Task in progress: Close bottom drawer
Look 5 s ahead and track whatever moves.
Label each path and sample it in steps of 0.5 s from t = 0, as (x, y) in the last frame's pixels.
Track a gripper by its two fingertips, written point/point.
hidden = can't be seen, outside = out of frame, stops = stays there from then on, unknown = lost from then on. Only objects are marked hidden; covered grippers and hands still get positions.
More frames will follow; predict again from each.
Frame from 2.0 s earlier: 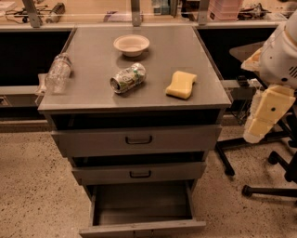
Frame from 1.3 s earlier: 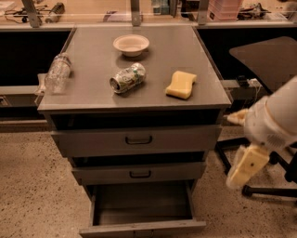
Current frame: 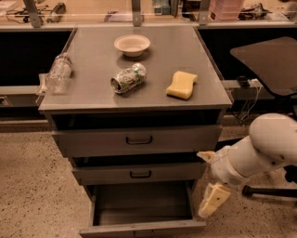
robot gripper: (197, 154)/(202, 216) (190, 158)/(193, 217) (183, 170)/(187, 224) (177, 185)/(183, 235) (172, 200)/(177, 234) (170, 213)/(172, 225) (170, 222)/(171, 225) (168, 228)/(168, 232) (164, 234)/(164, 236) (163, 235)/(163, 236) (162, 236)/(163, 236)

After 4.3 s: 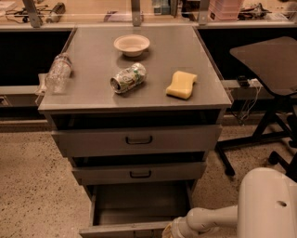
grey drawer with black handle: (142, 212) (142, 212) (142, 212) (142, 203) (142, 203) (142, 203) (142, 203) (142, 203) (142, 202) (142, 201) (141, 197)
robot gripper: (163, 235)/(163, 236) (162, 236)/(163, 236) (163, 231)/(163, 236) (165, 217)/(169, 236) (165, 217)/(169, 236) (163, 223)/(164, 235) (163, 225)/(163, 228) (161, 223)/(161, 225) (161, 221)/(160, 227) (161, 217)/(160, 233) (164, 210)/(162, 236)

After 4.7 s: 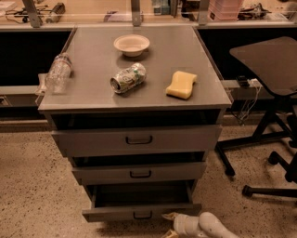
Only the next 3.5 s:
grey drawer with black handle: (142, 200) (141, 196) (141, 194) stops
robot gripper: (162, 215)/(161, 236) (164, 207)/(163, 236) (163, 207)/(160, 236) (162, 215)/(161, 224) (162, 215)/(162, 217) (162, 211)/(163, 213) (163, 207)/(163, 209) (163, 205)/(162, 217)

